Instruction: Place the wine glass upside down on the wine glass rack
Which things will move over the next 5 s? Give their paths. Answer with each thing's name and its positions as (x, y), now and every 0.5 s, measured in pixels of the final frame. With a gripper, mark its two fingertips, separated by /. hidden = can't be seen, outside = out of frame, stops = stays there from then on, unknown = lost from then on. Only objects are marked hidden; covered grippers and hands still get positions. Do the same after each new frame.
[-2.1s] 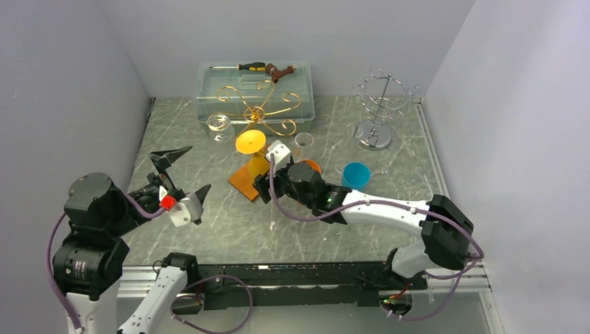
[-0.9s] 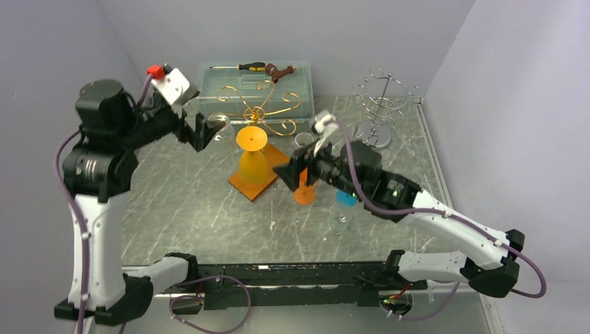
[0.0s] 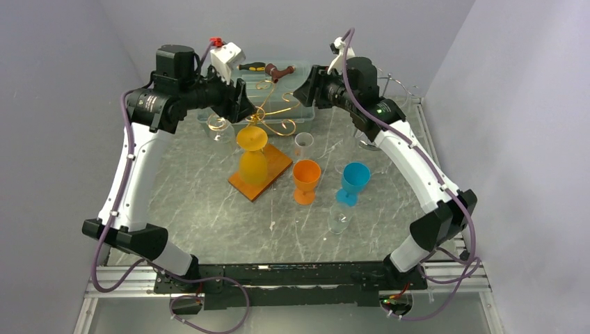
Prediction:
gold wire glass rack with wooden base: (259, 143) (259, 143) (259, 143) (258, 143) (255, 143) (252, 144) (252, 144) (251, 145) (236, 152) (216, 168) (192, 185)
yellow wine glass: (253, 158) (253, 158) (253, 158) (251, 157) (248, 157) (243, 158) (241, 158) (237, 158) (213, 181) (217, 206) (225, 220)
small clear stemmed glass: (221, 131) (221, 131) (221, 131) (219, 131) (216, 130) (212, 132) (214, 130) (214, 128) hidden hidden (194, 205)
robot's left gripper: (243, 98)/(257, 110) (248, 106)/(260, 116) (251, 106)/(262, 114) (255, 107)/(261, 111) (252, 107)/(257, 110) (246, 108)/(251, 112) (251, 108)/(255, 112) (249, 109)/(253, 113) (251, 99)/(251, 99) (253, 101)/(253, 101) (242, 73)/(262, 92)
robot's right gripper: (295, 93)/(308, 93) (291, 94)/(302, 94) (292, 98)/(299, 97) (294, 100)/(298, 100) (290, 100)/(294, 100) (285, 103)/(289, 103) (291, 109)/(294, 109) (286, 113)/(290, 114) (263, 122)/(266, 122) (243, 137)/(245, 137) (262, 174)/(263, 174)

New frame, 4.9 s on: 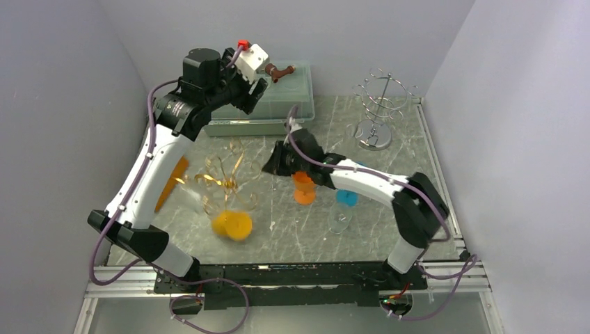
gold wire glass rack with wooden base: (199, 184) (176, 189) (176, 190) (176, 191) (176, 191) (176, 191) (176, 191) (178, 191) (182, 190) (183, 184) (186, 176)
yellow wine glass: (231, 224) (209, 210) (207, 214) (206, 215) (206, 215) (206, 215) (206, 215) (209, 214) (211, 215) (217, 217) (224, 212)
small clear stemmed glass: (192, 197) (199, 224) (199, 226) (199, 227) (199, 227) (199, 227) (199, 227) (201, 227) (202, 226) (198, 218) (193, 204)
orange wine glass: (305, 183) (306, 209) (302, 219) (301, 223) (307, 221) (315, 221) (314, 221) (308, 222) stops
robot's left gripper: (244, 76)/(262, 94) (224, 94)/(244, 112) (192, 100)/(220, 118) (178, 139)/(201, 155) (185, 164)/(198, 174) (184, 161)/(197, 171) (183, 161)/(197, 171) (183, 161)/(197, 171) (183, 158)/(197, 168) stops
robot's right gripper: (262, 169)/(264, 169) (265, 178)/(266, 178) (250, 177)/(260, 175) (228, 203)/(240, 196) (220, 206)/(230, 196) (220, 210)/(226, 201) (214, 207)/(221, 196) (216, 201)/(216, 201) (223, 201)/(224, 201) (228, 193)/(228, 193) (226, 176)/(226, 176)

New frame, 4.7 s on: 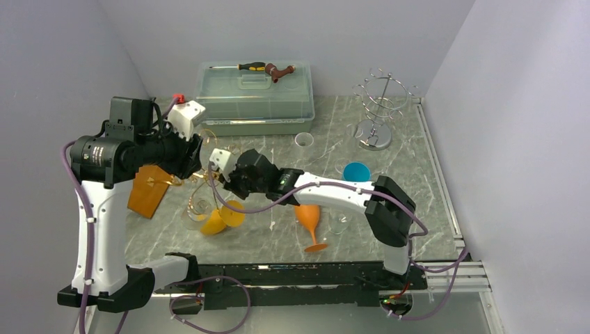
gold wire glass rack with wooden base: (183, 181) (189, 172) (193, 166) (197, 162) (199, 160) (196, 161) (196, 162) (196, 162) (196, 162) (198, 161) (199, 157)
yellow wine glass: (222, 218) (226, 207) (225, 197) (223, 187) (219, 180) (211, 176) (211, 175) (210, 174) (210, 173) (209, 174) (198, 173)
small clear stemmed glass: (195, 211) (191, 197) (187, 189) (182, 183) (176, 178) (170, 175) (170, 174) (170, 173) (171, 174) (169, 172) (162, 166)
robot's left gripper: (187, 157)/(201, 167) (183, 146)/(198, 156) (180, 143)/(196, 154) (179, 144)/(195, 154) (176, 140)/(193, 149) (187, 130)/(201, 136) (183, 128)/(197, 134) (185, 132)/(196, 136) (185, 133)/(195, 136) (188, 130)/(196, 132) (186, 123)/(191, 124)
robot's right gripper: (225, 186)/(225, 185) (226, 172)/(227, 171) (226, 162)/(226, 162) (224, 150)/(224, 149) (219, 148)/(219, 146) (205, 136)/(210, 127) (217, 119)/(229, 104) (224, 98)/(241, 85) (215, 105)/(223, 101) (220, 102)/(221, 102) (227, 105)/(228, 105)

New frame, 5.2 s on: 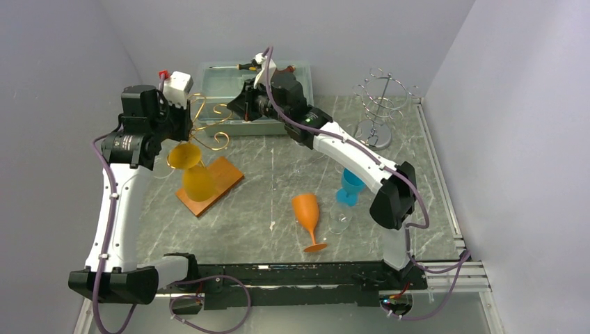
yellow wine glass: (193, 173) (182, 169) (179, 162) (181, 166) (181, 166) (181, 166) (180, 166) (174, 164) (169, 164) stops
small clear stemmed glass: (159, 163) hidden hidden hidden hidden hidden hidden hidden hidden hidden (152, 126)
robot's left gripper: (186, 123)/(191, 124) (188, 117)/(191, 118) (186, 114)/(190, 116) (184, 117)/(194, 121) (172, 106)/(196, 114) (183, 127)/(193, 130) (185, 127)/(192, 129) (185, 126)/(192, 128) (183, 127)/(191, 130) (180, 125)/(194, 131) (178, 120)/(196, 127)
robot's right gripper: (228, 107)/(229, 106) (233, 114)/(234, 114) (227, 135)/(235, 131) (229, 110)/(242, 105) (228, 113)/(238, 109) (229, 111)/(231, 110) (230, 113)/(231, 113) (230, 119)/(232, 119) (228, 127)/(230, 127) (226, 132)/(230, 131) (233, 126)/(243, 123)

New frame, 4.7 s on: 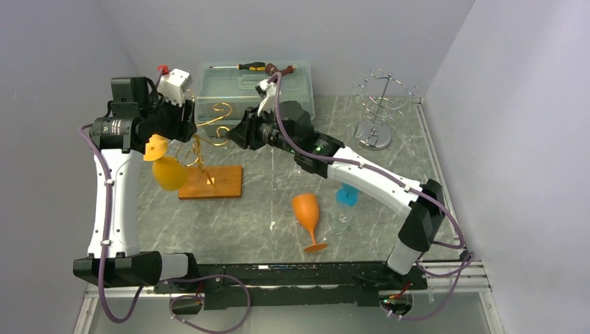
tall clear wine glass: (303, 152) (303, 152) (303, 152) (303, 152) (303, 152) (296, 145) (286, 105) (269, 90) (257, 95) (244, 102) (234, 101)
robot's left gripper: (179, 123)/(196, 129) (172, 110)/(198, 120) (167, 97)/(198, 108) (165, 99)/(197, 108) (166, 102)/(197, 111) (167, 102)/(199, 112) (179, 103)/(207, 114) (203, 108)/(223, 117) (207, 104)/(226, 113) (217, 107)/(217, 107) (200, 93)/(200, 93)
robot's right gripper: (228, 133)/(233, 132) (241, 122)/(259, 116) (281, 122)/(298, 118) (286, 140)/(298, 136) (292, 147)/(301, 144) (290, 142)/(291, 142) (297, 97)/(298, 97) (284, 84)/(285, 83) (271, 88)/(271, 88) (258, 100)/(259, 99) (255, 124)/(267, 112)

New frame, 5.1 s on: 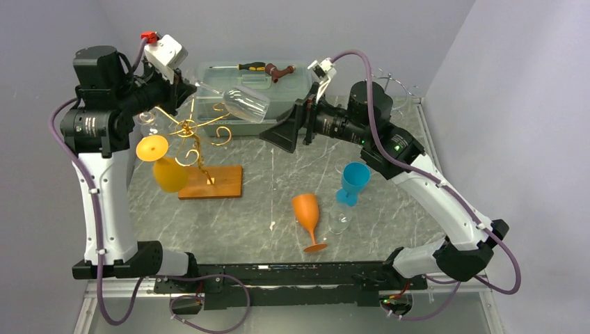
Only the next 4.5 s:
tall clear wine glass: (231, 100) (230, 117) (232, 144) (229, 156) (227, 160) (223, 163) (216, 159) (206, 158) (202, 159) (202, 162)
robot's left gripper: (195, 87)/(195, 87) (190, 90)/(190, 90) (199, 112)/(200, 112) (204, 123)/(204, 123) (204, 129)/(204, 129) (201, 134)/(210, 166) (191, 147)/(206, 185) (176, 128)/(202, 165) (167, 123)/(197, 157) (168, 114)/(197, 141)
robot's right gripper: (260, 132)/(277, 117) (270, 135)/(288, 116) (261, 142)/(273, 119) (235, 183)/(244, 154) (227, 186)/(232, 164) (224, 188)/(232, 170) (218, 187)/(228, 171) (211, 185)/(221, 169) (207, 187)/(217, 171) (206, 190)/(215, 173)

